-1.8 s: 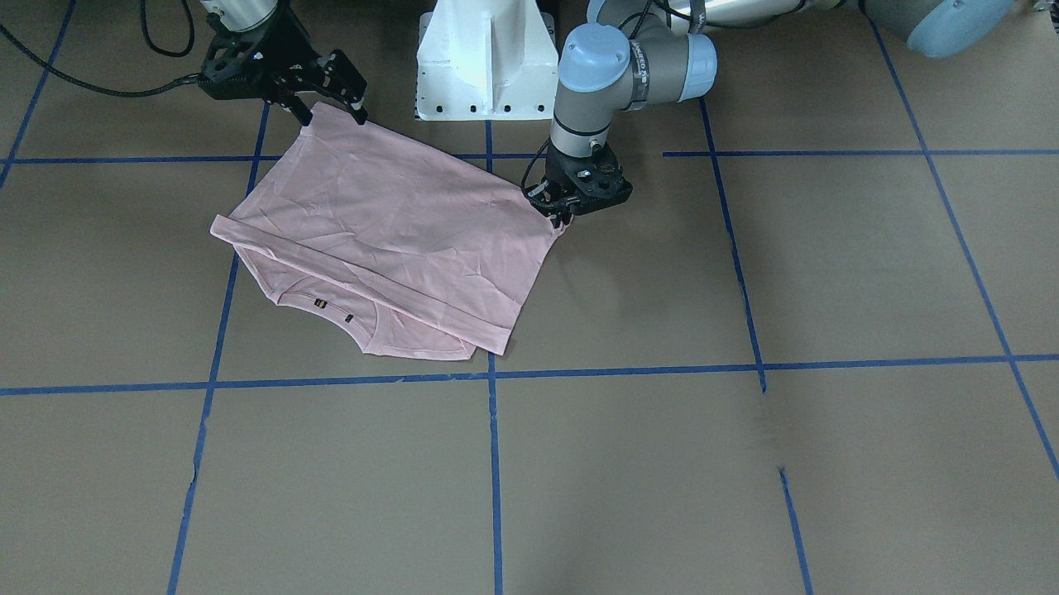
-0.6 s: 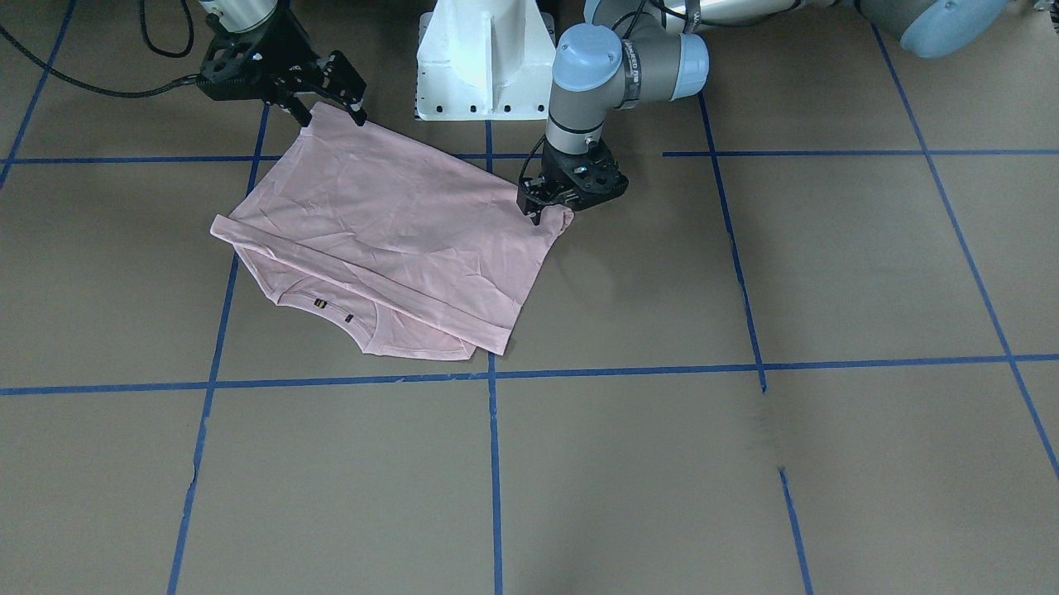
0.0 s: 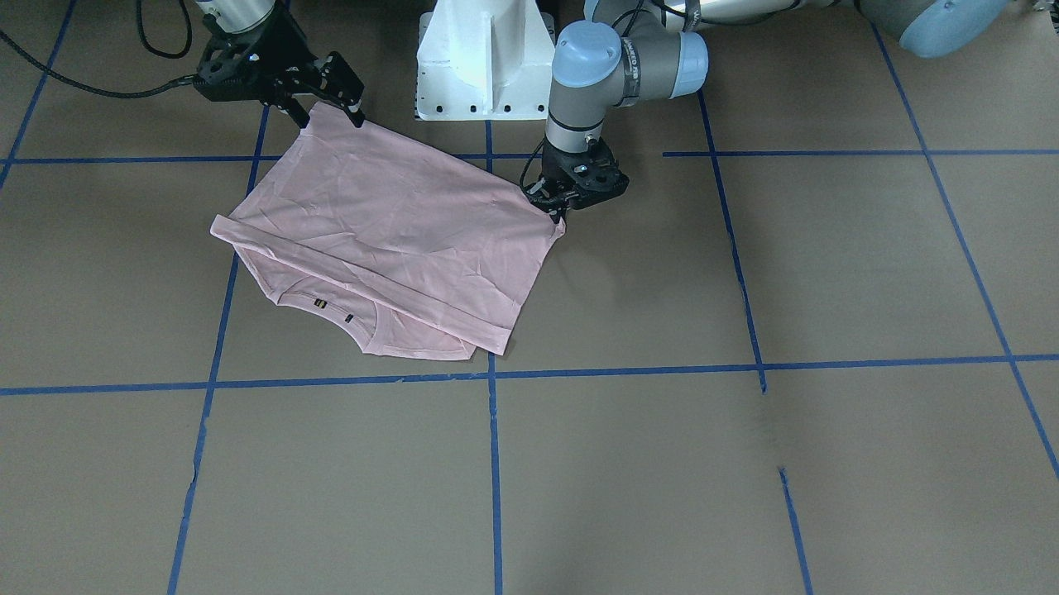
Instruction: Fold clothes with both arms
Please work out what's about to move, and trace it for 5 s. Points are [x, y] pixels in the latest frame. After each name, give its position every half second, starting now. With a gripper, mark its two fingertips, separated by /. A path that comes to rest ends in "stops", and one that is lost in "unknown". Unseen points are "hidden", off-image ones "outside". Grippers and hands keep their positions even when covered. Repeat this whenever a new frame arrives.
pink T-shirt: [397, 245] [423, 262] [449, 279] [468, 300] [480, 324] [492, 348] stops
robot's left gripper: [558, 221]/[553, 223] [563, 233]/[561, 233] [599, 288]/[598, 289] [627, 384]/[626, 384] [596, 462]/[594, 462] [593, 483]/[582, 483] [629, 454]/[566, 453] [674, 348]/[614, 344] [641, 223]/[595, 236] [604, 178]/[565, 200] [607, 187]/[570, 210]
robot's right gripper: [361, 124]/[310, 126] [359, 129]/[308, 129] [356, 134]/[305, 134] [354, 141]/[303, 141] [349, 149]/[297, 148] [345, 156]/[294, 155] [346, 157]/[295, 156] [348, 157]/[297, 156] [349, 161]/[298, 158] [353, 165]/[302, 162] [360, 166]/[308, 164]

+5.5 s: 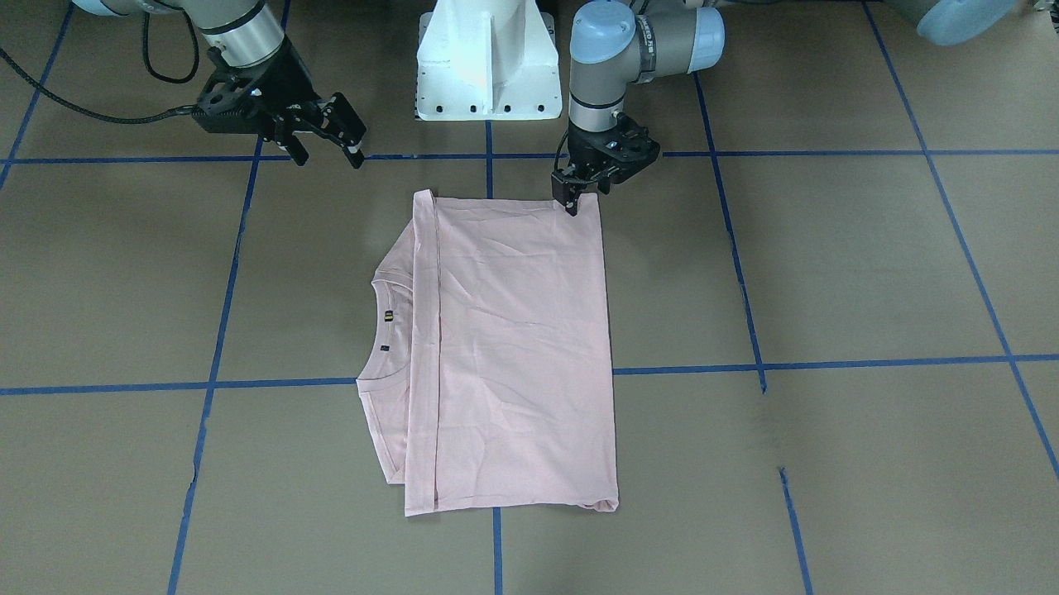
robot's left gripper: [603, 193]/[569, 215] [593, 203]/[578, 212] [581, 201]/[580, 202] [574, 192]/[573, 193] stops
robot's right gripper: [359, 166]/[308, 164] [358, 165]/[307, 164] [357, 167]/[306, 164] [376, 173]/[329, 162] [429, 199]/[383, 180] [442, 216]/[397, 196] [441, 227]/[396, 206] [440, 227]/[397, 206] [434, 226]/[406, 213] [425, 222]/[416, 218] [430, 219]/[427, 218]

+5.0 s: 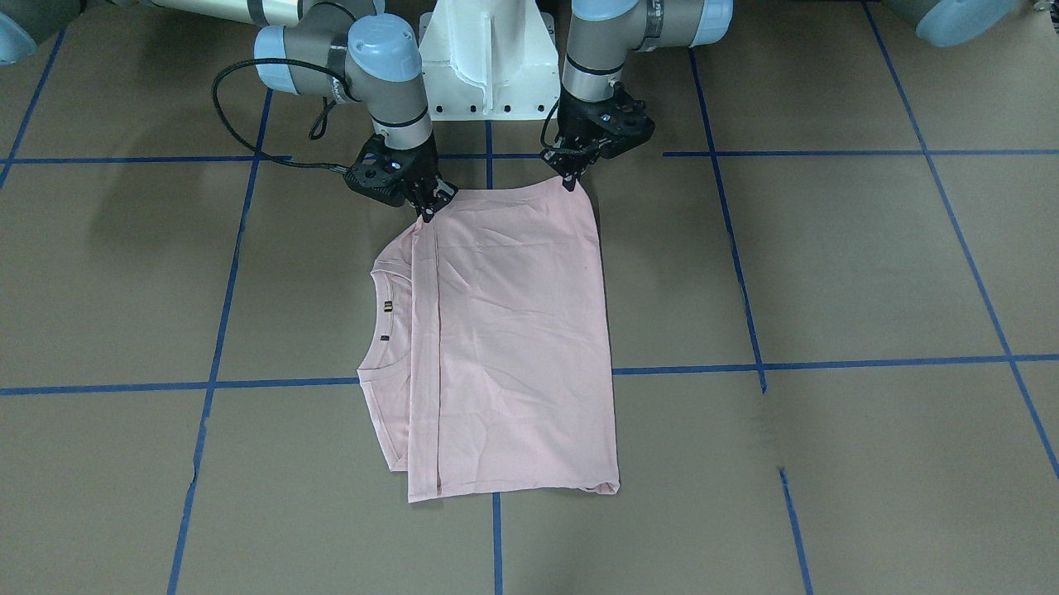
pink T-shirt: [495, 340] [496, 323] [497, 306] [502, 281] [507, 271] [508, 288] [509, 303] [504, 328] [501, 347] stops
robot's left gripper: [569, 190]/[568, 191] [569, 188]/[568, 189] [562, 168]/[561, 168] [556, 111]/[555, 112] [565, 126]/[564, 126] [579, 173]/[578, 174] [584, 200]/[583, 201] [619, 358]/[613, 361] [687, 405]/[642, 426] [716, 393]/[662, 409] [906, 382]/[835, 385]
robot's right gripper: [429, 219]/[426, 218] [431, 216]/[428, 215] [426, 197]/[424, 196] [428, 166]/[425, 166] [429, 171]/[426, 170] [430, 213]/[428, 212] [429, 239]/[426, 238] [438, 379]/[434, 377] [421, 469]/[375, 444] [333, 512]/[272, 483] [87, 484]/[9, 472]

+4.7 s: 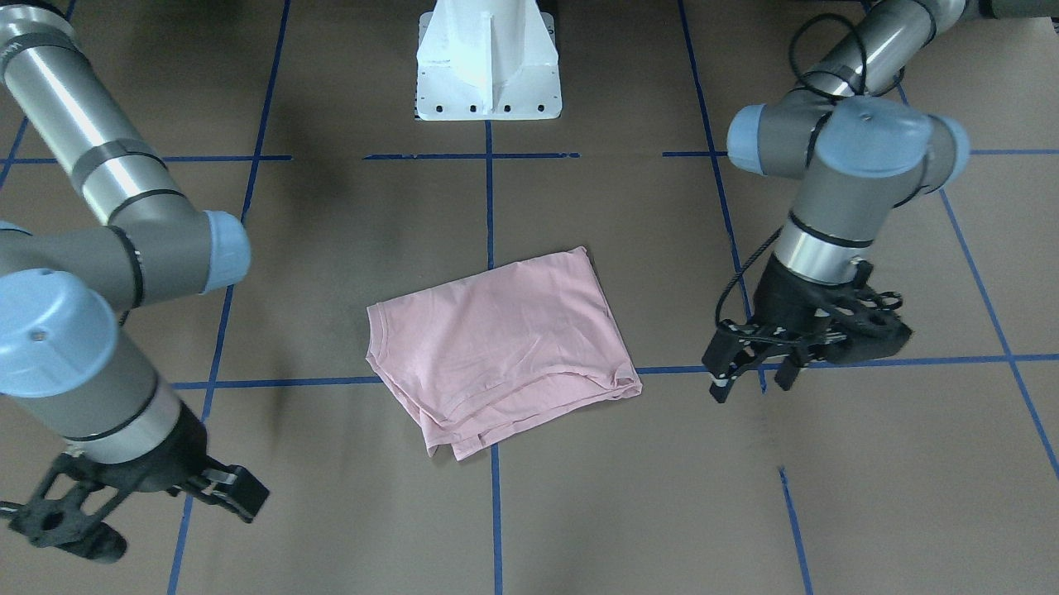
robot's left gripper: [775, 389]/[715, 400] [994, 372]/[916, 370] outside outside outside outside outside stops
robot's right gripper: [257, 515]/[188, 491] outside outside outside outside outside outside outside outside stops

